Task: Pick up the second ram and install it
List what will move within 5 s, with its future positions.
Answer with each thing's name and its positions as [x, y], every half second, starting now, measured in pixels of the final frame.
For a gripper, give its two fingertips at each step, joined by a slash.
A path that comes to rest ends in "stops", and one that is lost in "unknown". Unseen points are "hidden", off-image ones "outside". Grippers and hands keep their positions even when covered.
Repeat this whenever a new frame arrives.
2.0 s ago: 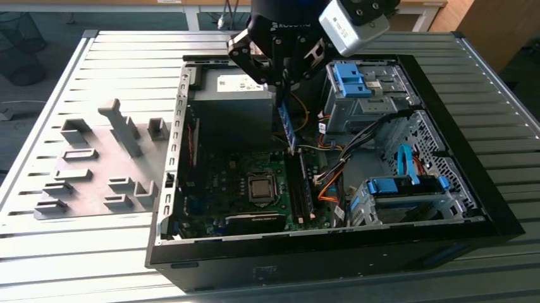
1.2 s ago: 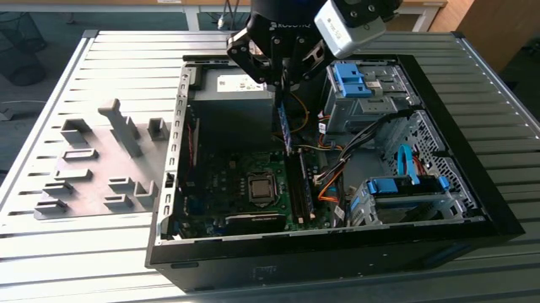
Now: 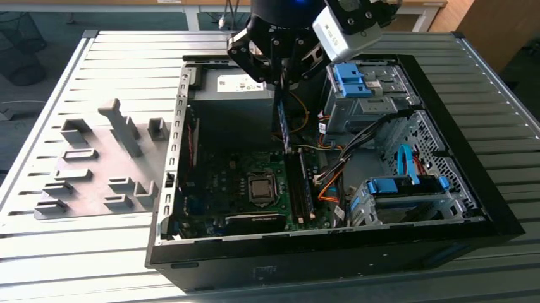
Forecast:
blue RAM stick: [283, 115] [283, 115] [283, 115] [283, 115] [283, 116] [285, 118] [287, 121] [287, 124] [288, 128] stops
gripper: [280, 108]/[277, 108] [280, 109]/[277, 109] [280, 109]/[277, 109] [280, 109]/[277, 109] [280, 109]/[277, 110] [283, 111]/[280, 111] [286, 113]/[283, 113] [287, 116]/[284, 116] [287, 120]/[284, 120] stops

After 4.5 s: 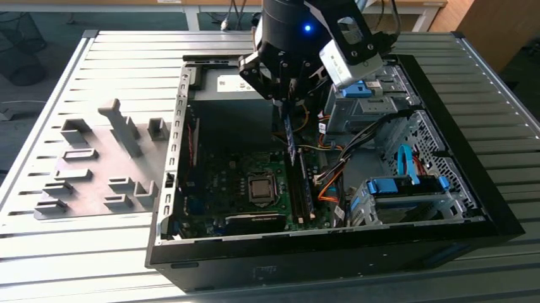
blue RAM stick: [288, 129] [288, 129] [288, 131] [288, 134] [288, 137] [288, 140] [288, 142] [288, 145] [289, 147] [289, 150] [289, 152]
gripper: [287, 122]/[284, 122] [287, 122]/[284, 122] [287, 123]/[284, 123] [287, 125]/[284, 125] [286, 128]/[284, 128] [286, 131]/[283, 131] [287, 134]/[284, 134] [287, 137]/[284, 137] stops

